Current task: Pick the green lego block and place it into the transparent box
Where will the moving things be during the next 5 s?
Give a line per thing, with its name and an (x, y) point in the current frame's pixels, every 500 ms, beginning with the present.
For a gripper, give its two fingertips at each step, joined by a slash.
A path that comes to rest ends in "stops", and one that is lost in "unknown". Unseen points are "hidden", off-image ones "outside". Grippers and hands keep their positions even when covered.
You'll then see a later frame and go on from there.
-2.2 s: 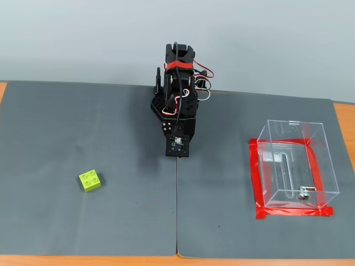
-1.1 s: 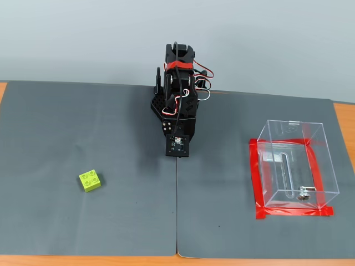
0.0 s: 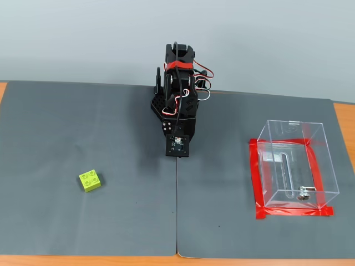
gripper: (177, 157)/(176, 157) (177, 157)/(176, 157) (177, 163)/(177, 163) (176, 168)/(176, 168) (137, 169)/(137, 169) (100, 166)/(100, 166) (90, 163)/(90, 163) (98, 177)/(91, 169) (97, 182)/(87, 169) (95, 190)/(84, 177) (97, 191)/(87, 178)

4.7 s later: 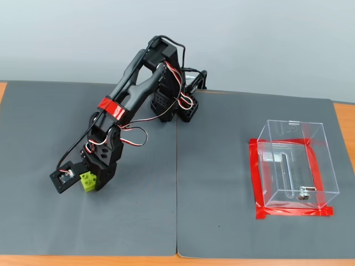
green lego block: (90, 181) (90, 183) (90, 183) (100, 177) (110, 171) (186, 173) (263, 163) (306, 141) (315, 136) (320, 133) (294, 150)
gripper: (97, 191)/(87, 178) (97, 191)/(91, 184) (97, 191)/(91, 184) (83, 178)/(76, 172) (107, 173)/(97, 168) (198, 186)/(184, 186) (276, 165)/(265, 170) (311, 138)/(305, 145) (323, 130)/(318, 138) (323, 129)/(319, 137) (323, 129)/(316, 141)

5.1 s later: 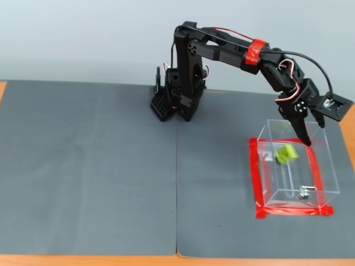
green lego block: (287, 154) (271, 146) stops
gripper: (323, 129)/(316, 141) (317, 138)/(317, 138) (278, 148)/(278, 148) (217, 136)/(217, 136) (202, 128)/(202, 128) (199, 134)/(198, 134) (178, 161)/(178, 161) stops

